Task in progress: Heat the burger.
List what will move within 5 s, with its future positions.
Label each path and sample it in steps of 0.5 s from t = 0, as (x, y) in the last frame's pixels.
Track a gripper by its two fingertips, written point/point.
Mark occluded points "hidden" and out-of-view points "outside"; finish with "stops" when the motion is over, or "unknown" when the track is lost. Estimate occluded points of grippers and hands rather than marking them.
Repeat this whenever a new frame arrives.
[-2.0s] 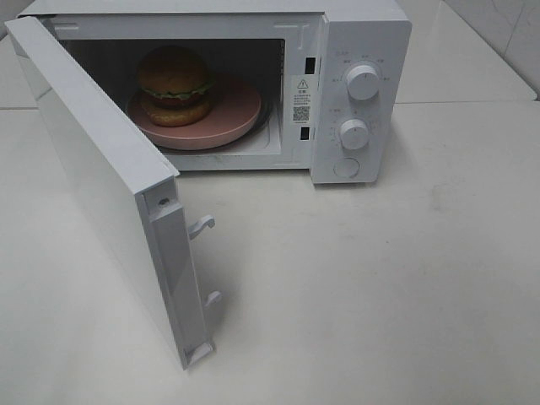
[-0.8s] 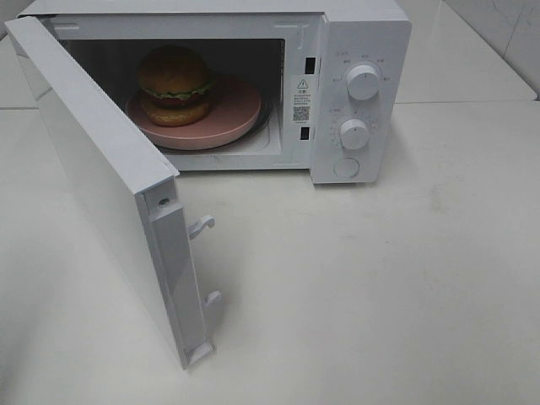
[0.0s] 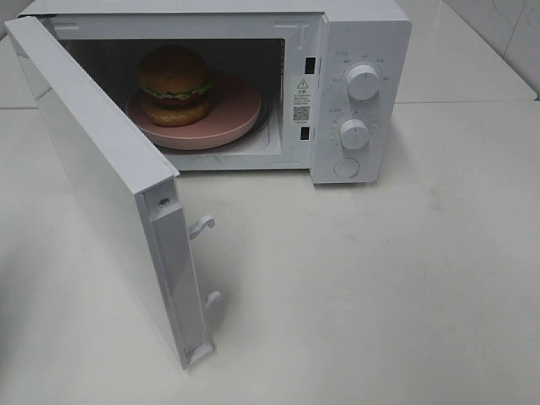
white microwave door: (111, 182) (111, 182) (116, 179) (137, 165) (158, 146) (172, 123) (174, 110) (174, 103) stops
left gripper: outside outside outside outside (150, 145)/(155, 151) (196, 115)/(200, 120) (227, 87)/(232, 92) (256, 78)/(262, 84) (267, 86)/(273, 91) (267, 119)/(274, 125) (273, 166)/(283, 173)

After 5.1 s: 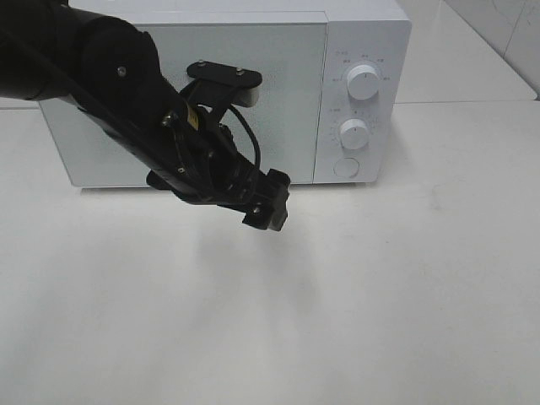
left gripper: (275, 175)/(286, 183) (196, 204)/(203, 209) (92, 193)/(97, 196) (7, 152)/(13, 154) outside outside outside outside outside outside outside

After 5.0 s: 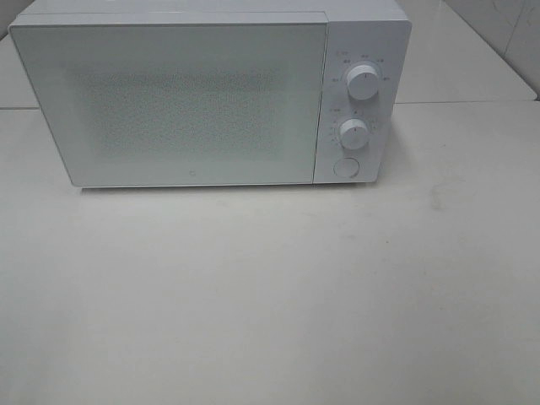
right gripper: outside outside outside outside outside outside outside outside (391, 167)/(450, 159) (366, 186)/(429, 181) (339, 171)/(402, 169)

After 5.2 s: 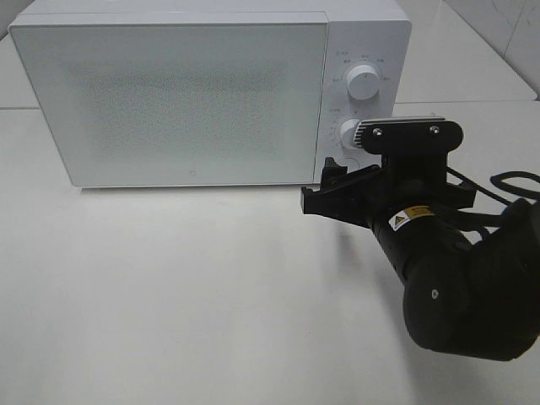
right gripper: (328, 165)/(391, 164) (333, 132)/(391, 132) (320, 128)/(380, 129) (326, 129)/(377, 130) (333, 131)/(373, 132) (339, 132)/(370, 133) (344, 127)/(364, 139) (348, 123)/(357, 146) (352, 119)/(350, 149) (354, 119)/(346, 149) (351, 119)/(342, 151)

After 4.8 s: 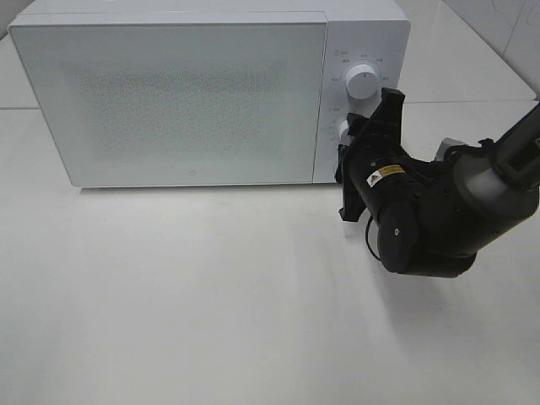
right gripper: (354, 119)/(346, 149) (346, 118)/(336, 155) (342, 110)/(334, 158) (329, 120)/(331, 147) (308, 167)/(325, 135) (320, 223)/(338, 186) (353, 267)/(376, 224) (432, 267)/(478, 223) outside outside outside

